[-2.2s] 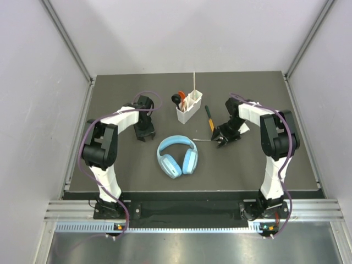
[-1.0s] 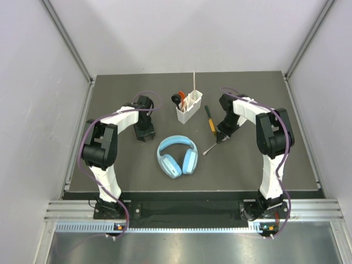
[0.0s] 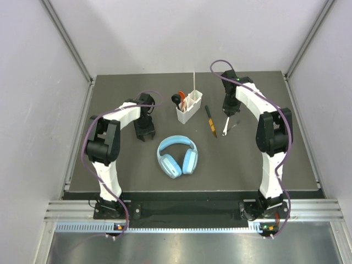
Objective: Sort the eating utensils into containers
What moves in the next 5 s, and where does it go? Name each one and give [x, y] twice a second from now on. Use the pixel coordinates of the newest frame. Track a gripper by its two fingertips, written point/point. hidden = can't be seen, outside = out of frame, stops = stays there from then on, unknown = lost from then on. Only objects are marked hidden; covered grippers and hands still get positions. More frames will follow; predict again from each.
silver spoon: [227, 123] [228, 128] [217, 115] [202, 98] [191, 95] [186, 94] [188, 96] [190, 98] stops
robot's right gripper: [229, 116]/[229, 116] [230, 121]/[230, 121] [226, 105]/[226, 105] [202, 88]/[202, 88] [190, 86]/[190, 86] [185, 84]/[185, 84] [187, 83]/[187, 83] [190, 90]/[190, 90] [190, 98]/[190, 98] [187, 100]/[192, 99] [213, 92]/[222, 92]

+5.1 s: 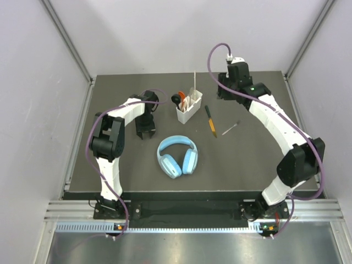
thin silver fork: [232, 128] [232, 128] [232, 128] [232, 128] [232, 128] [233, 128] [234, 129] [228, 121] [215, 106] [205, 89] [197, 88]
robot's right gripper: [218, 94]/[227, 94] [232, 117]/[236, 119] [232, 129]/[235, 131] [231, 130]/[235, 132] [232, 126]/[236, 128] [235, 128]/[235, 128] [235, 128]/[235, 128] [230, 122]/[230, 122] [213, 102]/[213, 102] [204, 80]/[204, 80] [196, 79]/[196, 79]

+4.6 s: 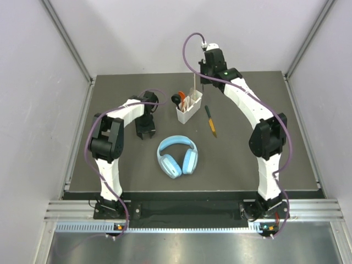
thin silver fork: [203, 86] [196, 88] [195, 94] [195, 98] stops
robot's right gripper: [202, 78]/[202, 78] [195, 79]/[195, 79] [195, 88]/[195, 88] [195, 90]/[197, 90] [197, 85]/[202, 84] [220, 87]/[227, 88] [218, 116]/[223, 122] [211, 112]/[216, 119] [218, 119]/[226, 121] [212, 115]/[220, 116] [208, 116]/[217, 116]

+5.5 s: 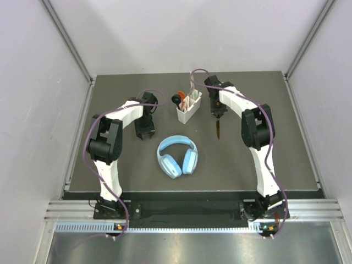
gold knife with dark green handle: [218, 122] [223, 127] [225, 127] [225, 128] [225, 128] [225, 128] [227, 128] [235, 129] [241, 128] [237, 125] [231, 121]
robot's right gripper: [219, 117]/[219, 117] [226, 124]/[228, 125] [233, 119]/[237, 121] [234, 121]/[241, 122] [231, 114]/[238, 116] [225, 118]/[233, 120] [227, 125]/[231, 126] [235, 124]/[235, 124] [242, 123]/[242, 123] [239, 123]/[239, 123] [234, 123]/[234, 123]

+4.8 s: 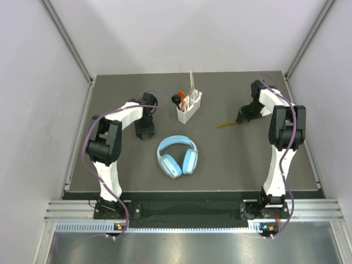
gold knife with dark green handle: [234, 123] [227, 118] [231, 115] [237, 116] [237, 116] [237, 116] [237, 116] [237, 116] [237, 116] [237, 117] [229, 124]
robot's right gripper: [237, 123]/[237, 123] [225, 118]/[225, 118] [237, 119]/[237, 121] [258, 83]/[256, 92] [232, 116]/[241, 119] [250, 107]/[263, 105] [241, 115]/[253, 108] [236, 121]/[247, 115] [233, 119]/[244, 115] [238, 121]/[244, 118] [229, 130]/[230, 130]

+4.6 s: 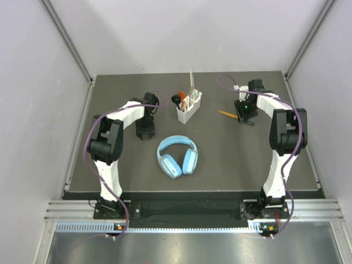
gold knife with dark green handle: [237, 118] [227, 125] [226, 126] [225, 125] [219, 116] [207, 91] [194, 78] [189, 80] [190, 85] [192, 90] [194, 92]
robot's right gripper: [239, 122]/[244, 120] [227, 132]/[230, 131] [228, 131]/[228, 131] [225, 132]/[225, 132] [223, 121]/[223, 121] [206, 91]/[206, 91] [195, 89]/[195, 89] [191, 86]/[191, 86] [191, 84]/[191, 84] [192, 94]/[192, 94] [191, 95]/[197, 93]

